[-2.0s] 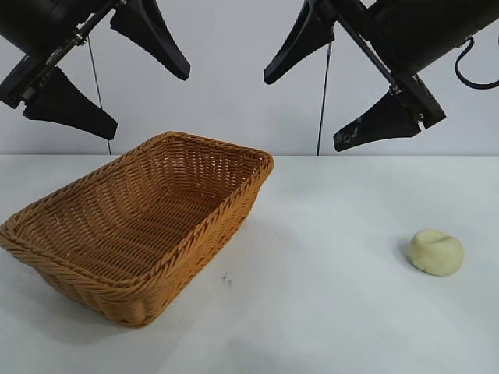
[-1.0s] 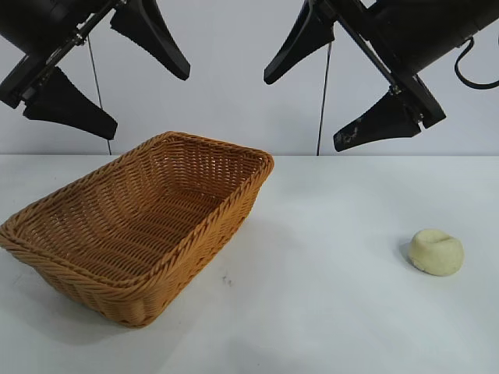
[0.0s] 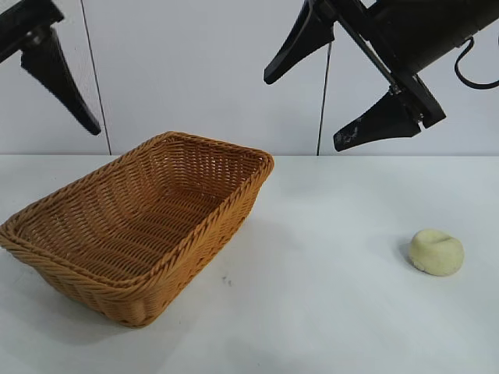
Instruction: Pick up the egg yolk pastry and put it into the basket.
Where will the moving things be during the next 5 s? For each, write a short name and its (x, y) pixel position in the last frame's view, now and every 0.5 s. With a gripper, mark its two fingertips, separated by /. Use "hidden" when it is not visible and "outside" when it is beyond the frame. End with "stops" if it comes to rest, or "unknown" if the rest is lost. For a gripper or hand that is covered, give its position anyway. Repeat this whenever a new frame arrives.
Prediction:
wicker basket: (140, 226) (140, 226) (140, 226) (140, 226) (140, 226) (145, 221) (161, 203) (200, 180) (218, 195) (219, 212) (220, 229)
robot's left gripper: (19, 188)/(91, 138) (12, 228)/(81, 173) outside/(62, 201) (42, 310)/(98, 262) (51, 324)/(104, 277) (75, 316)/(89, 302) (67, 256)/(76, 249) (95, 202)/(104, 198) (119, 210)/(128, 207) (122, 254)/(130, 252) (117, 259)/(147, 250)

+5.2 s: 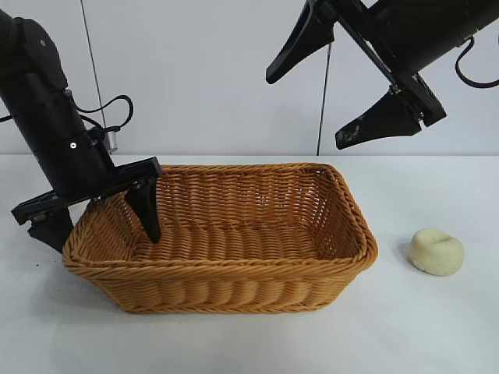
robot's left gripper: (106, 266)/(154, 251) (101, 166)/(151, 149) (40, 109)/(93, 108) outside/(6, 95) outside outside stops
robot's right gripper: (285, 103)/(328, 143) (285, 103)/(328, 143) (285, 103)/(328, 143) (285, 103)/(328, 143) (285, 103)/(328, 143) (285, 103)/(328, 143) (285, 102)/(328, 142) (289, 110)/(333, 148) (373, 131)/(431, 144) (447, 143)/outside (434, 186)/(491, 194)

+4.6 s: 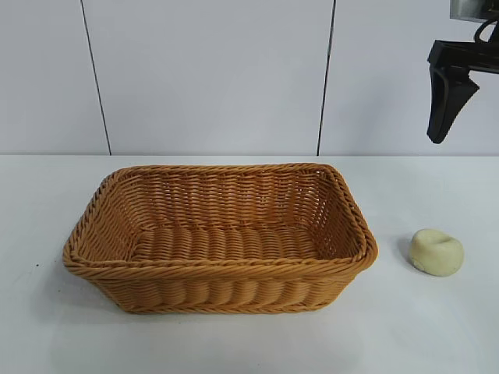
pale yellow egg yolk pastry: (436, 252) (436, 252) (436, 252) (439, 248) (456, 187) (469, 127) (364, 118) (270, 114) (230, 162) (224, 225) (225, 241)
robot's right gripper: (451, 149)/outside (425, 209)/(480, 216) (415, 261)/(468, 268) (436, 262)/(443, 262) (453, 201)/(455, 201) (471, 136)/(473, 136) (373, 124)/(375, 124) (255, 126)/(257, 126) (227, 166)/(228, 166) (222, 230)/(225, 230) (200, 230)/(249, 229)

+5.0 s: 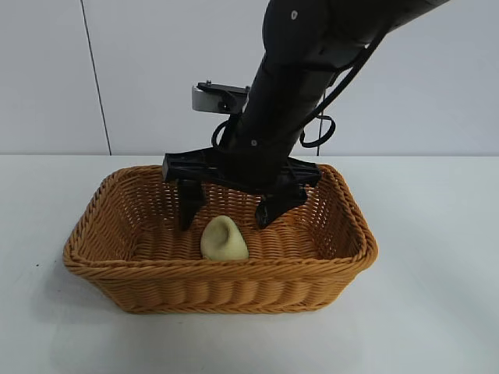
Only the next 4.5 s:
robot's right gripper: (200, 229)/(247, 229) (217, 168)/(270, 161) (232, 125)/(282, 118) (364, 107)/(413, 103) (444, 103)/(495, 102) (486, 147)/outside outside outside stops

